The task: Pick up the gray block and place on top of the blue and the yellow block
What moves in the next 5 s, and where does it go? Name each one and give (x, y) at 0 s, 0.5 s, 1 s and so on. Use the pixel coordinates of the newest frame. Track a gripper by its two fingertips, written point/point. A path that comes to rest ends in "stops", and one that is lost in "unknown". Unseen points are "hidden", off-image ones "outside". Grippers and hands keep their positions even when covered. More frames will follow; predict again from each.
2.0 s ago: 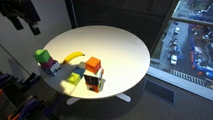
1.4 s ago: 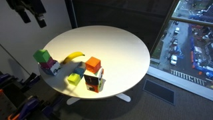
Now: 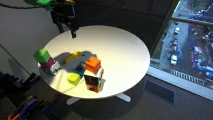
gripper: (74, 38)/(63, 33) (82, 43)/(71, 39) (83, 46)/(73, 41) (83, 47)/(72, 43) (84, 54)/(73, 50) (84, 62)/(73, 57) (86, 65)/(76, 61) (86, 64)/(76, 61) (87, 66)/(77, 62) (88, 67)/(78, 64) (86, 68)/(80, 66)

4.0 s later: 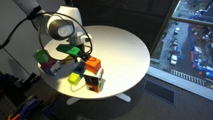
gray block: (82, 66) (82, 66) (83, 66) (83, 64) (83, 60) (78, 58) (74, 61) (74, 64) (74, 66) (75, 69) (74, 71)
gripper: (87, 66)/(77, 62) (88, 67)/(78, 64) (86, 68)/(80, 66) (87, 66)/(81, 64) (86, 61)/(80, 59) (81, 58)/(75, 56) (76, 61)/(70, 58) (76, 66)/(69, 63) (76, 68)/(69, 66) (77, 69)/(71, 67) (77, 71)/(71, 68)

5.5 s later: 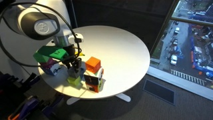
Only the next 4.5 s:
gripper: (77, 72)/(70, 70) (77, 73)/(70, 70) (78, 73)/(69, 69) (79, 70)/(67, 66) (77, 61)/(66, 57) (73, 47)/(62, 43) (69, 35)/(58, 31) (59, 28)/(46, 24) (44, 24)/(34, 19) (32, 19)/(22, 15)

